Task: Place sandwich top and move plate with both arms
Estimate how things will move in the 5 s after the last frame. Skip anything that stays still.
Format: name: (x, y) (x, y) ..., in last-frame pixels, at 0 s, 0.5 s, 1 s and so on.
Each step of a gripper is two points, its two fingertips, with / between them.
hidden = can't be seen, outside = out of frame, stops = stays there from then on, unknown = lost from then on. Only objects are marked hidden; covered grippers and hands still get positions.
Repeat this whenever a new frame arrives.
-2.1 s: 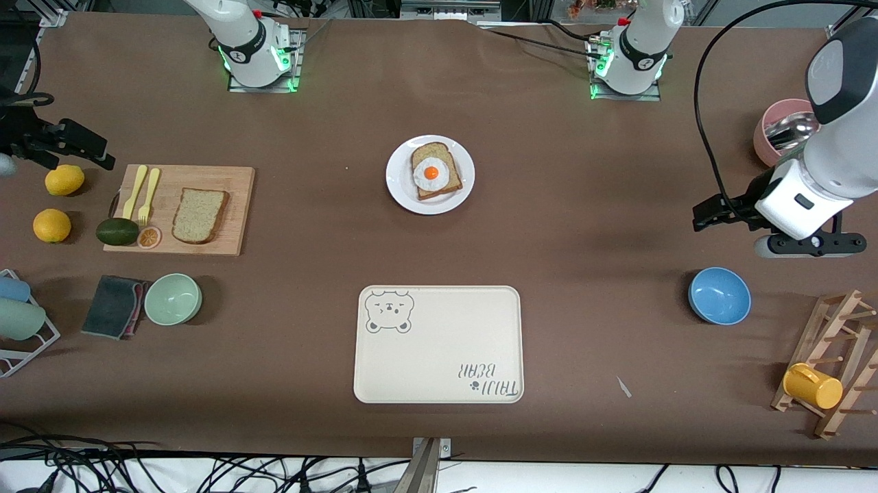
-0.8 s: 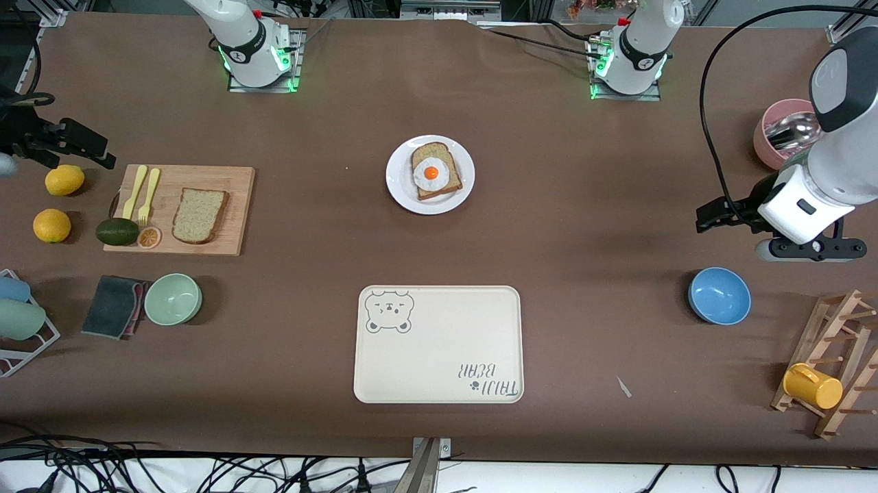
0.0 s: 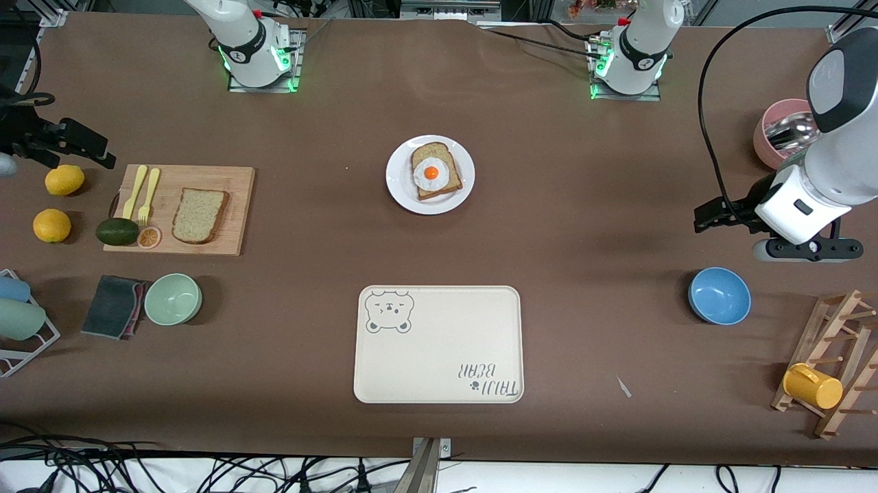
robot's right gripper: (59, 163)/(111, 164) (62, 164)/(113, 164) (105, 191)/(153, 195) (171, 219)/(213, 229) (191, 221)/(227, 232) (195, 228)/(217, 235) (204, 232)/(209, 234) (205, 233)/(207, 234) (245, 222)/(246, 223) (317, 192)/(319, 193) (410, 165)/(412, 165)

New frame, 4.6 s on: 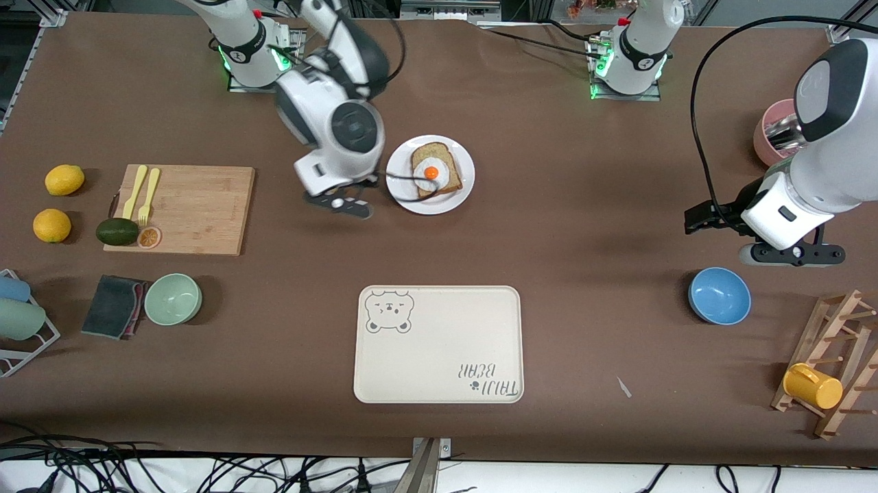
robot's left gripper: (687, 228)/(736, 230) (693, 229)/(742, 230) (692, 229)/(741, 231) (671, 229)/(717, 231) (636, 229)/(675, 231) (577, 232)/(606, 232) (518, 225)/(544, 226) (504, 213)/(521, 219) (500, 201)/(511, 212) (477, 186)/(488, 197) (459, 166)/(470, 180)
robot's right gripper: (342, 182)/(344, 182) (423, 166)/(425, 167) (431, 180)/(435, 181) (413, 185)/(445, 193) (335, 204)/(378, 213) (236, 227)/(283, 230) (133, 216)/(180, 215) (95, 199)/(145, 198) (63, 190)/(116, 190) (56, 166)/(110, 168) (60, 169)/(114, 170)

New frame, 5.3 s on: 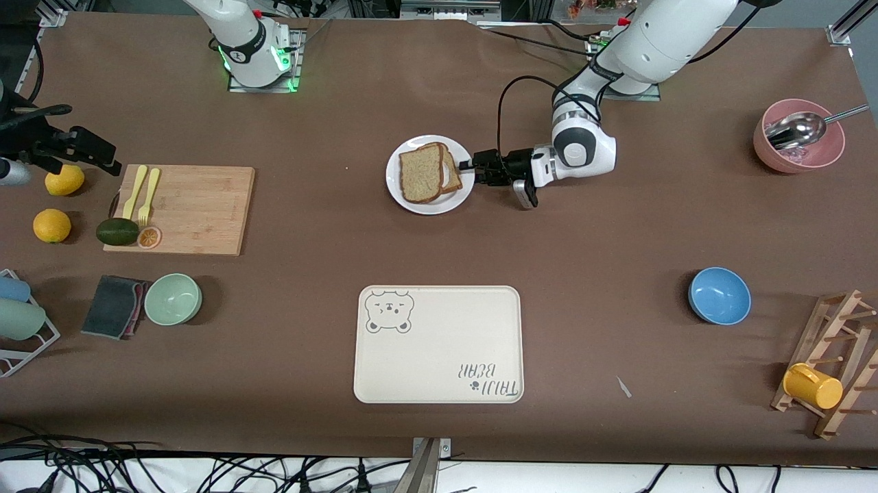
plain bread slice: (423, 173) (423, 172) (423, 168) (424, 179) (424, 194) (433, 228) (435, 267) (432, 305) (430, 343) (432, 348) (433, 349)
white round plate: (431, 174) (431, 173) (431, 172) (432, 180) (433, 193) (443, 226) (446, 263) (443, 300) (441, 336) (443, 341) (443, 343)
bread slice with fried egg: (435, 170) (435, 169) (436, 166) (438, 174) (440, 188) (450, 219) (452, 255) (450, 291) (447, 327) (450, 333) (450, 335)
robot's left gripper: (459, 167)/(468, 179) (460, 171)/(465, 179) (462, 175)/(464, 177) (465, 181)/(465, 181) (465, 194)/(466, 195) (478, 226)/(479, 227) (494, 275)/(495, 275) (487, 315)/(488, 315) (475, 329)/(476, 329) (478, 333)/(481, 332) (498, 341)/(503, 340)

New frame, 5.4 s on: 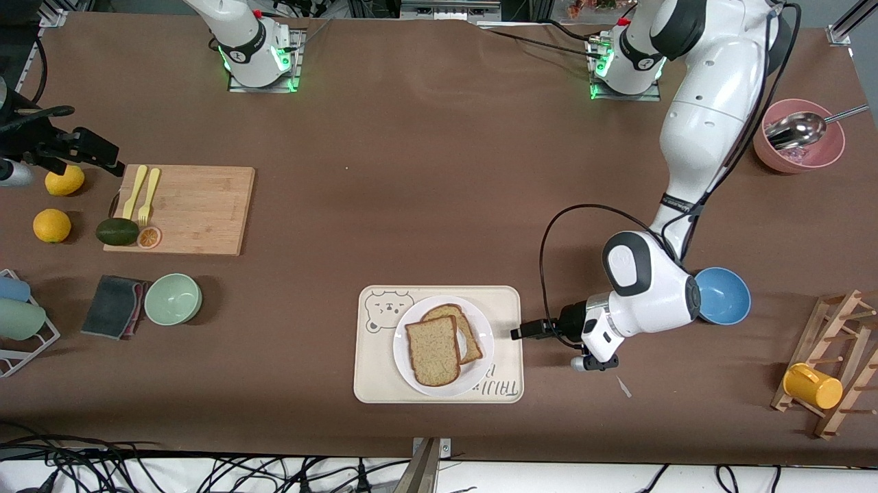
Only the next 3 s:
robot's left gripper: (511, 334)/(533, 335) (531, 317)/(567, 319) (588, 270)/(631, 270) (689, 210)/(740, 205) (737, 182)/(789, 176) stops

